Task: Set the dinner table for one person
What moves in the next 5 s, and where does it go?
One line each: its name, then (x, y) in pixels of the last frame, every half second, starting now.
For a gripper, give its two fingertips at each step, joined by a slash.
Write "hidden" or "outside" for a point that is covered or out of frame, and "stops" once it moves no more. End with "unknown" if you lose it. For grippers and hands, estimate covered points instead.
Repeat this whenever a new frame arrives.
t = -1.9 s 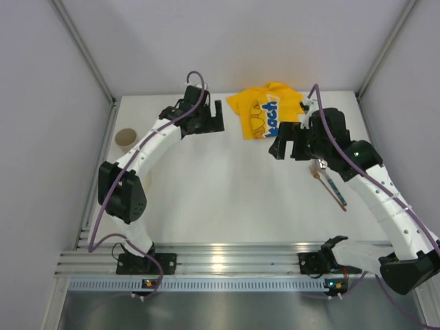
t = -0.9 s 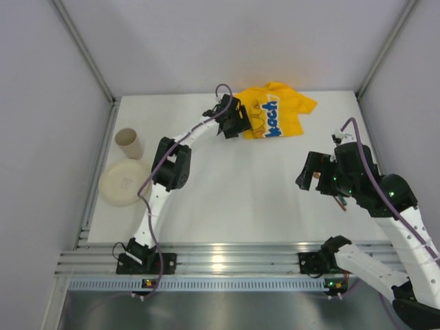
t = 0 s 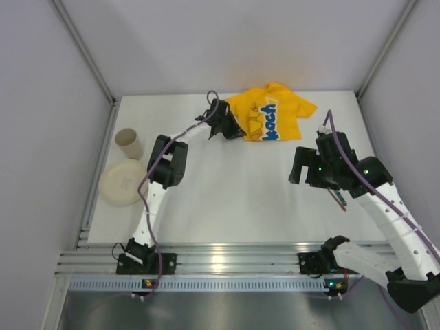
yellow Pikachu placemat: (270, 113) (257, 133) (247, 146) (244, 149) (244, 144) (236, 153) (234, 173) (234, 177) stops
cream round plate: (125, 182) (125, 182) (125, 182) (125, 182) (125, 182) (125, 182) (125, 182) (125, 182) (125, 182) (125, 182) (134, 181)
robot's left gripper: (245, 135)/(245, 135) (231, 147)/(231, 147) (220, 169)/(220, 169) (219, 169)/(219, 169) (215, 158)/(215, 158) (176, 155)/(176, 155) (171, 196)/(172, 195) (154, 183)/(175, 172) (119, 201)/(134, 180) (129, 214)/(138, 192) (124, 210)/(126, 202)
robot's right gripper: (291, 177)/(318, 181) (277, 164)/(301, 169) (266, 176)/(283, 183) (261, 175)/(268, 178) (269, 158)/(270, 158) (310, 144)/(310, 144) (299, 199)/(300, 200) (291, 181)/(314, 189) (292, 179)/(314, 188) (291, 186)/(314, 194) (292, 189)/(316, 196)

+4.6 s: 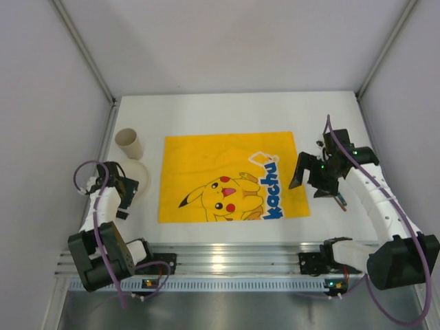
cream round plate: (125, 182) (137, 181) (148, 180) (197, 164) (228, 168) stops
beige cup: (129, 143) (132, 140) (134, 136) (134, 136) (134, 136) (134, 136) (134, 136) (134, 136) (137, 135) (166, 128) (225, 130)
robot's left gripper: (127, 213)/(135, 191) (123, 201)/(124, 200) (135, 199)/(135, 199) (175, 175)/(175, 175) (207, 175)/(207, 175) (158, 144)/(173, 133) (115, 156)/(124, 145) (116, 146)/(123, 135) (123, 144)/(128, 137) (145, 135)/(146, 134) (238, 145)/(239, 145)
robot's right gripper: (290, 187)/(314, 195) (292, 189)/(316, 196) (292, 188)/(316, 196) (292, 189)/(316, 196) (295, 194)/(319, 202) (295, 197)/(319, 204) (295, 199)/(319, 207) (295, 200)/(319, 207) (294, 201)/(319, 208) (291, 175)/(315, 181) (241, 126)/(264, 127)

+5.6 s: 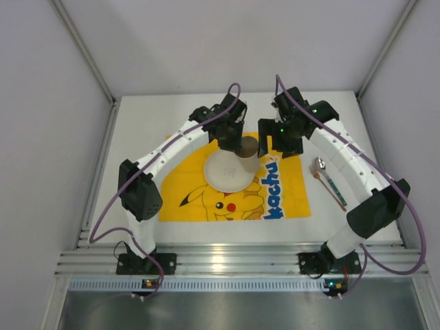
beige cup: (248, 154) (248, 154) (253, 157) (263, 152) (272, 143) (276, 141) stops
robot's left gripper: (237, 151)/(239, 152) (234, 154)/(236, 154) (238, 156)/(239, 156) (220, 146)/(245, 147) (195, 149)/(222, 148) (189, 157)/(216, 156) (193, 159)/(219, 159) (198, 175)/(223, 175) (203, 176)/(226, 176) stops
robot's right gripper: (259, 156)/(282, 156) (255, 152)/(275, 154) (257, 151)/(260, 151) (271, 151)/(272, 151) (288, 137)/(288, 137) (288, 138)/(288, 138) (283, 135)/(307, 140) (330, 174)/(349, 189) (326, 169)/(344, 182) (317, 175)/(335, 184) (323, 176)/(329, 180)

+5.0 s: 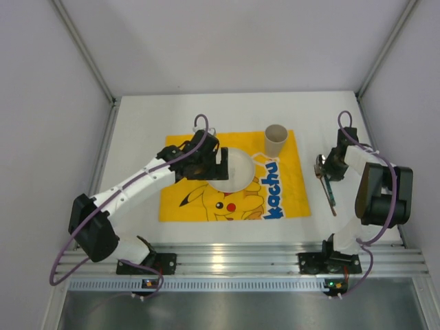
spoon with green handle: (327, 179) (325, 177) (314, 185) (287, 192) (276, 190) (273, 188) stops
copper fork: (325, 190) (301, 179) hidden hidden hidden hidden hidden (300, 179) (300, 179) (303, 179) (312, 180)
robot's left gripper: (204, 177)/(227, 177) (203, 178)/(226, 177) (210, 169)/(234, 169) (213, 165)/(237, 165) (207, 167)/(231, 166) (202, 170)/(227, 168) (206, 169)/(230, 168) (210, 175)/(233, 175) (213, 177)/(235, 177) (203, 170)/(225, 168) (202, 172)/(224, 170)
robot's right gripper: (323, 176)/(329, 179) (326, 176)/(327, 177) (329, 158)/(329, 159) (287, 192)/(287, 192) (274, 187)/(274, 187) (270, 183)/(273, 183) (279, 163)/(298, 167) (308, 174)/(322, 185) (304, 175)/(316, 183) (311, 173)/(316, 176) (315, 172)/(315, 173)

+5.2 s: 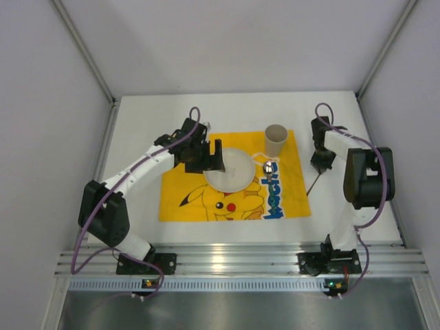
copper fork: (316, 181) (330, 153) (308, 157) (294, 159) (274, 158) (223, 165) (190, 172) (194, 177) (194, 182) stops
robot's left gripper: (203, 172)/(224, 170) (212, 157)/(234, 156) (271, 154)/(293, 162) (288, 166)/(298, 171) (278, 165)/(278, 165) (191, 159)/(191, 159) (193, 180)/(193, 180) (196, 186)/(196, 186) (189, 189)/(195, 188) (182, 177)/(191, 175) (198, 174)/(198, 174)
robot's right gripper: (322, 172)/(322, 172) (340, 138)/(340, 138) (304, 143)/(305, 143) (301, 146)/(301, 146) (286, 139)/(311, 148) (289, 149)/(312, 157) (287, 160)/(311, 168) (289, 164)/(313, 172) (290, 166)/(313, 174) stops

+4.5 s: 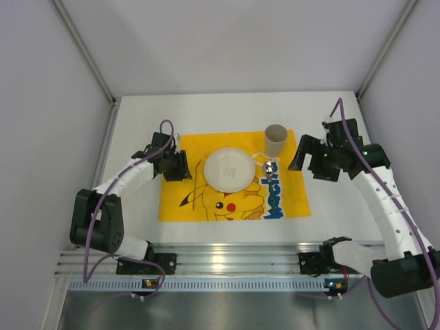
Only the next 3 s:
robot's left gripper: (183, 179)/(191, 177) (197, 174)/(197, 174) (203, 161)/(203, 161) (198, 167)/(198, 167) (192, 170)/(192, 170) (167, 149)/(189, 145) (143, 166)/(168, 159)
robot's right gripper: (290, 168)/(314, 175) (291, 169)/(315, 176) (293, 171)/(318, 178) (292, 170)/(317, 178) (292, 170)/(317, 178) (307, 154)/(332, 160) (305, 171)/(328, 175)

